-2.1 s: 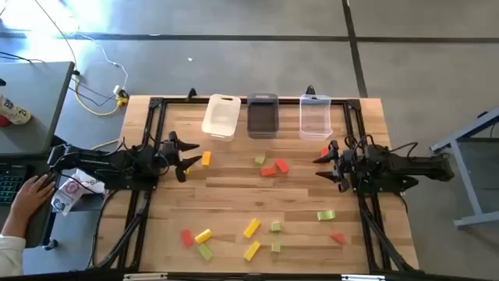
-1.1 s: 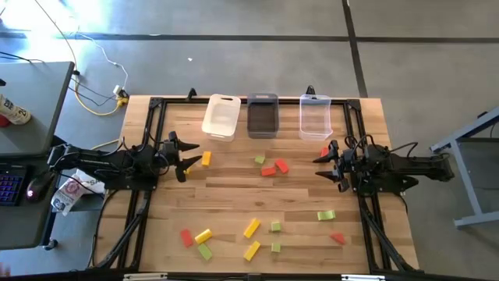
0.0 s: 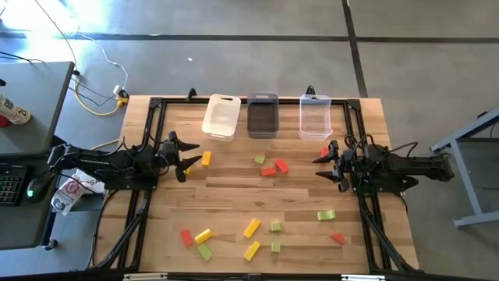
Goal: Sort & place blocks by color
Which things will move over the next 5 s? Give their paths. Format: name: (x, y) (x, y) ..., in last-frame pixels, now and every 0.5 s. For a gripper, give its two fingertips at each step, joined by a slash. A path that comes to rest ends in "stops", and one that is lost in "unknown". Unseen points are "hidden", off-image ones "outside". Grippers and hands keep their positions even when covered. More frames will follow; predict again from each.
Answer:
robot's right gripper: (315, 173)/(313, 164) (315, 172)/(313, 163) (315, 172)/(313, 163) (315, 172)/(313, 163) (315, 172)/(313, 163) (315, 172)/(313, 163) (315, 172)/(313, 163) (315, 172)/(313, 163) (315, 172)/(313, 163) (318, 168)/(316, 159) (329, 157)/(326, 147)

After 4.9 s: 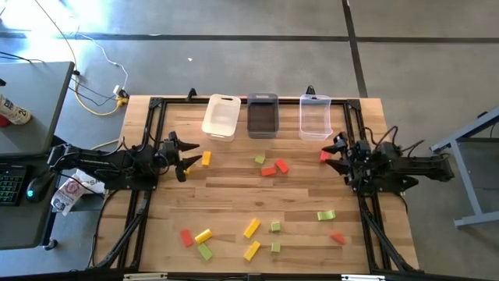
robot's right gripper: (325, 159)/(322, 150) (345, 142)/(344, 132) (332, 131)/(333, 123) (305, 138)/(307, 132) (292, 148)/(295, 142) (286, 157)/(290, 152) (283, 163)/(288, 158) (276, 162)/(280, 157) (276, 164)/(281, 159) stops

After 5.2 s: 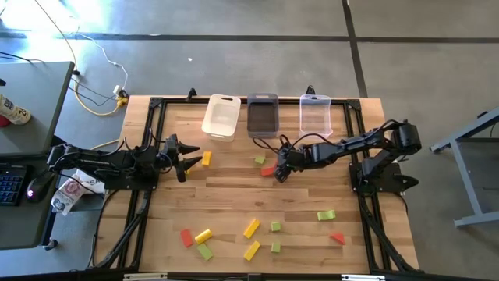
red arch block: (281, 165) (281, 165) (281, 165) (287, 154) (296, 136) (302, 123) hidden hidden hidden (307, 124) (307, 124)
robot's right gripper: (279, 166)/(284, 161) (282, 168)/(287, 163) (284, 168)/(286, 166) (286, 163)/(286, 163) (294, 140)/(294, 140) (308, 117)/(308, 116) (316, 114)/(316, 114) (313, 119)/(314, 119) stops

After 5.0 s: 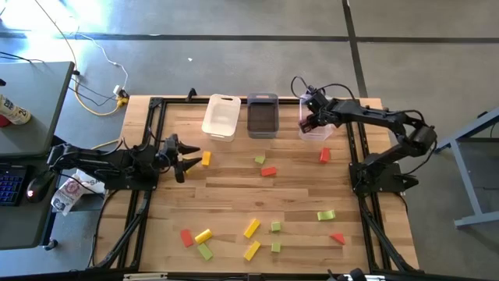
yellow block: (186, 169) (186, 169) (186, 169) (186, 169) (186, 169) (186, 169) (186, 169) (186, 169) hidden hidden (198, 148)
robot's left gripper: (200, 150)/(202, 158) (195, 143)/(198, 150) (197, 142)/(202, 147) (193, 152)/(199, 155) (188, 157)/(196, 160) (186, 161)/(194, 164) (185, 163)/(193, 166) (183, 165)/(191, 168) (186, 166)/(188, 166) (188, 162)/(189, 162) (197, 154)/(197, 154)
robot's right gripper: (311, 121)/(315, 119) (308, 116)/(312, 114) (304, 119)/(308, 117) (304, 119)/(308, 117) (304, 119)/(308, 117) (304, 119)/(308, 117) (305, 120)/(308, 118) (305, 120)/(308, 118) (305, 121)/(308, 119) (297, 126)/(300, 124) (289, 142)/(291, 139)

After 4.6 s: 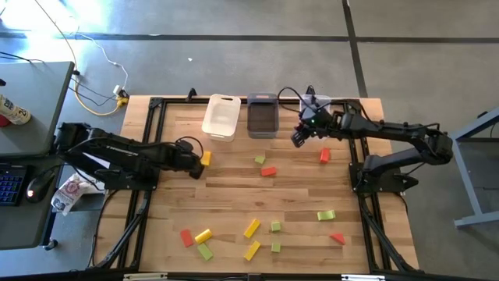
yellow block: hidden (198, 148) (207, 131) (213, 120) (215, 119) (217, 118) (219, 119) (222, 124) hidden hidden hidden
robot's left gripper: (189, 161)/(189, 161) (201, 151)/(201, 151) (214, 135)/(214, 135) (214, 124)/(214, 124) (213, 121)/(213, 121) (217, 118)/(217, 118) (219, 124)/(220, 125) (218, 123)/(221, 126) (222, 118)/(227, 123) (231, 119)/(235, 124) (232, 133)/(236, 139)
robot's right gripper: (294, 128)/(298, 125) (288, 146)/(291, 142) (291, 166)/(292, 162) (296, 179)/(297, 176) (303, 186)/(305, 182) (305, 188)/(307, 184) (306, 188)/(307, 184) (306, 190)/(308, 186) (313, 199)/(314, 195) (325, 203)/(326, 199) (327, 208)/(328, 199)

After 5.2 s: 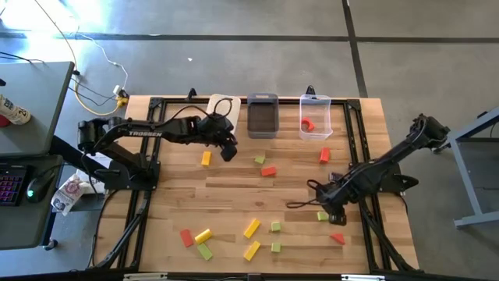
green arch block: (326, 215) hidden hidden hidden hidden hidden (288, 181) (278, 162) (269, 142) (267, 118) (267, 113)
robot's right gripper: (328, 211)/(328, 201) (327, 219)/(326, 209) (327, 219)/(327, 209) (328, 216)/(328, 214) (320, 209)/(320, 209) (304, 197)/(304, 196) (288, 181)/(288, 180) (278, 164)/(278, 164) (268, 142)/(268, 142) (265, 116)/(265, 116) (266, 112)/(266, 112)

